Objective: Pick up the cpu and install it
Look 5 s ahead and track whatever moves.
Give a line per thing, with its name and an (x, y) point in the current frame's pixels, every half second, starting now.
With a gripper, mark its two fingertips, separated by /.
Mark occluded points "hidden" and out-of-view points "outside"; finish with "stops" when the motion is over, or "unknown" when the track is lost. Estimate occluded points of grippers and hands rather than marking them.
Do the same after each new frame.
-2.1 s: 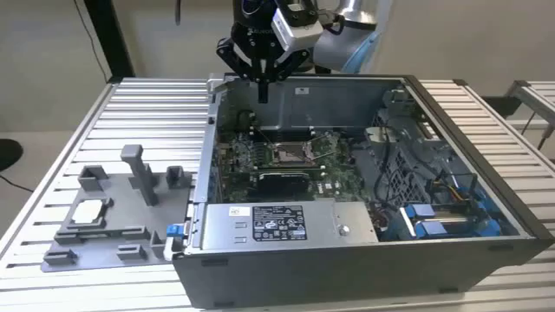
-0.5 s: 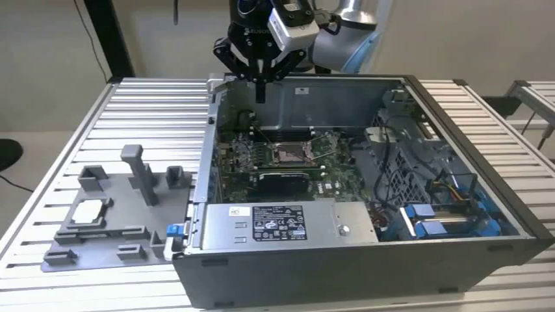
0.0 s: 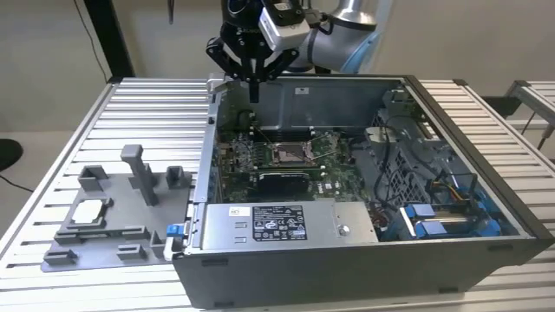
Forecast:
gripper: (255, 99)/(255, 99) (247, 99)/(247, 99) (235, 99)/(235, 99) (220, 99)/(220, 99) (206, 99)/(206, 99) (192, 99)/(192, 99) (179, 100)/(179, 100) (166, 101)/(166, 101) (152, 103)/(152, 103) (138, 105)/(138, 105) (122, 107)/(122, 107)

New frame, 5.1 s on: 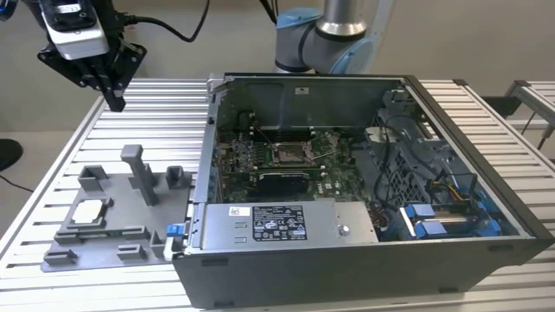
gripper: (119, 107)/(119, 107) (106, 108)/(106, 108) (101, 108)/(101, 108) (95, 107)/(95, 107) (82, 108)/(82, 108) (69, 109)/(69, 109) (56, 109)/(56, 109) (53, 110)/(53, 110) (53, 110)/(53, 110) (53, 110)/(53, 110) (79, 102)/(16, 103)

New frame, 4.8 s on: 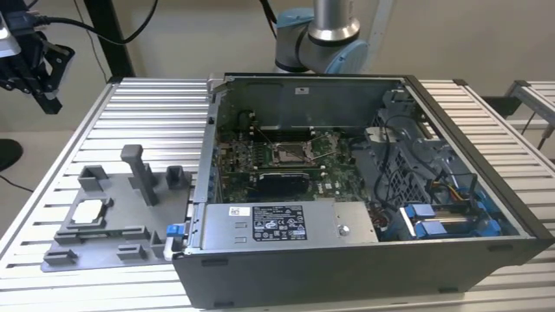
gripper: (53, 110)/(53, 110) (79, 102)/(16, 103) (79, 102)/(16, 103) (79, 102)/(16, 103) (79, 102)/(16, 103) (81, 105)/(18, 106) (83, 110)/(21, 111) (84, 116)/(23, 118) (84, 123)/(23, 124) (86, 126)/(25, 128) (86, 126)/(25, 128)

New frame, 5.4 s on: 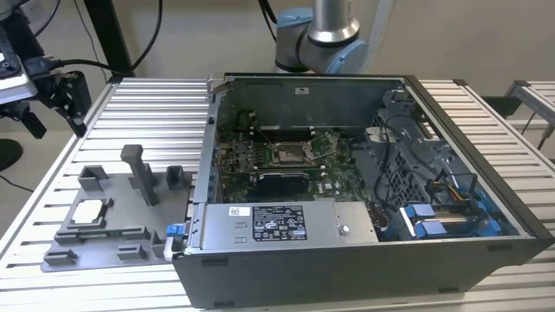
gripper: (87, 128)/(27, 130) (88, 131)/(29, 133) (89, 133)/(30, 135) (89, 133)/(30, 135) (90, 134)/(31, 136) (90, 135)/(32, 137) (91, 137)/(32, 139) stops

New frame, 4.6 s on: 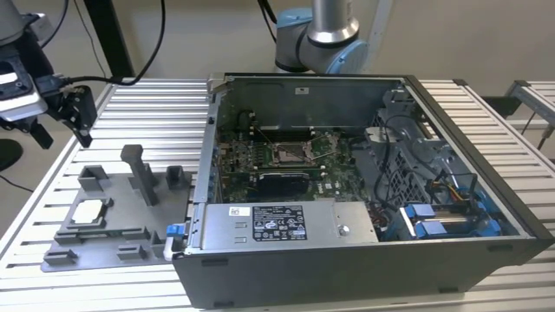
gripper: (92, 139)/(34, 141) (93, 140)/(35, 142) (93, 141)/(36, 143) (94, 144)/(37, 146) (96, 148)/(40, 150) (98, 152)/(43, 154) (99, 157)/(44, 159) (99, 163)/(44, 165) (99, 168)/(44, 171) (100, 173)/(45, 175) (101, 176)/(47, 179)

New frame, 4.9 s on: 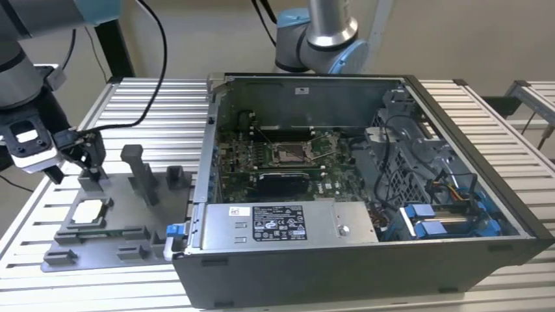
gripper: (100, 176)/(46, 178) (101, 179)/(48, 182) (102, 182)/(49, 185) (103, 184)/(51, 187) (105, 187)/(53, 190) (106, 189)/(54, 193) stops

